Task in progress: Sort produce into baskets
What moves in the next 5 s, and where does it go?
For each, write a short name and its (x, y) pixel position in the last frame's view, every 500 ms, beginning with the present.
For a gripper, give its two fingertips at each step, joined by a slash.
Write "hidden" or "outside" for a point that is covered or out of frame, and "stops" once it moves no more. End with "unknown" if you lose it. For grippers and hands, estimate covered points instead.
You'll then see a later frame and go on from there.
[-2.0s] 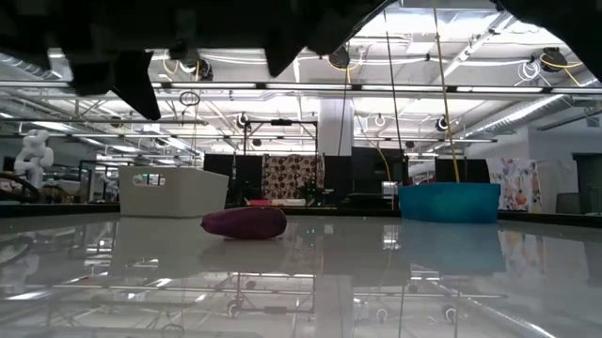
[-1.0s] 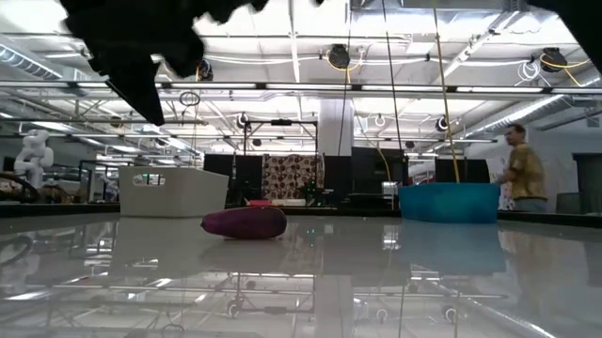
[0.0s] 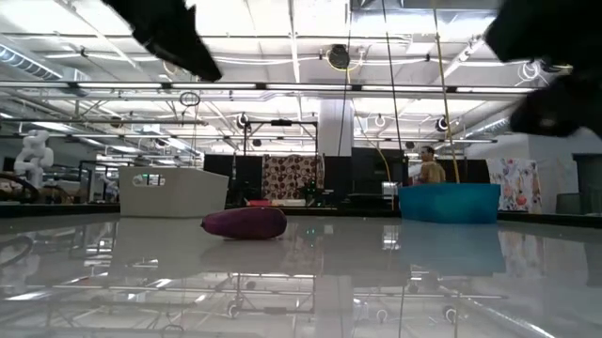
robot's left gripper: (215, 83)/(219, 81) (248, 62)/(254, 58) (253, 73)/(258, 69) (254, 73)/(258, 68) (251, 92)/(254, 89) (166, 133)/(167, 136) (151, 133)/(152, 138) (151, 133)/(152, 138) (181, 127)/(180, 121) (227, 102)/(212, 74) (268, 137)/(262, 111)
robot's right gripper: outside outside outside outside (407, 16)/(398, 25) outside outside outside (356, 90)/(328, 107) (459, 147)/(428, 153) (456, 84)/(436, 104)

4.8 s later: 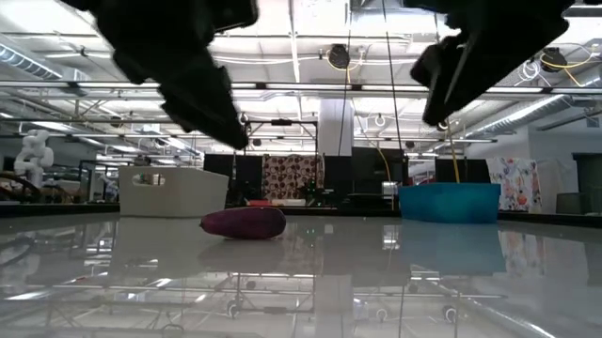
robot's left gripper: (242, 148)/(230, 123) (258, 153)/(253, 134) (226, 226)/(223, 221) (226, 248)/(224, 249) (225, 186)/(225, 186) outside outside outside (123, 86)/(102, 70) (252, 80)/(246, 77) (219, 62)/(214, 53)
robot's right gripper: (451, 113)/(430, 127) (461, 81)/(440, 101) (464, 79)/(441, 99) (461, 75)/(439, 95) (460, 74)/(439, 95) (454, 61)/(433, 84) (453, 60)/(432, 84) (452, 59)/(432, 83) (425, 30)/(407, 49) (417, 25)/(408, 35) (446, 52)/(445, 53)

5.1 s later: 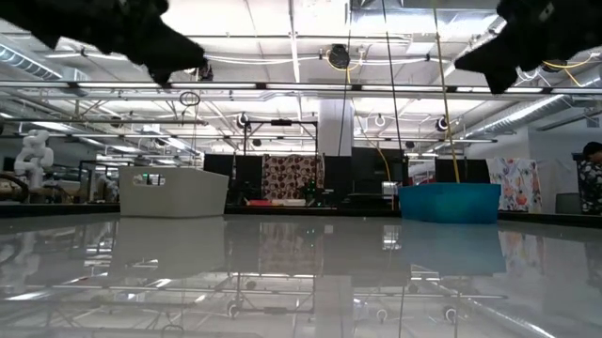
robot's left gripper: (210, 61)/(206, 52) (179, 83)/(176, 75) (166, 114)/(163, 106) (167, 124)/(165, 116) stops
robot's right gripper: (452, 65)/(452, 65) (472, 110)/(472, 110) (471, 124)/(471, 124) stops

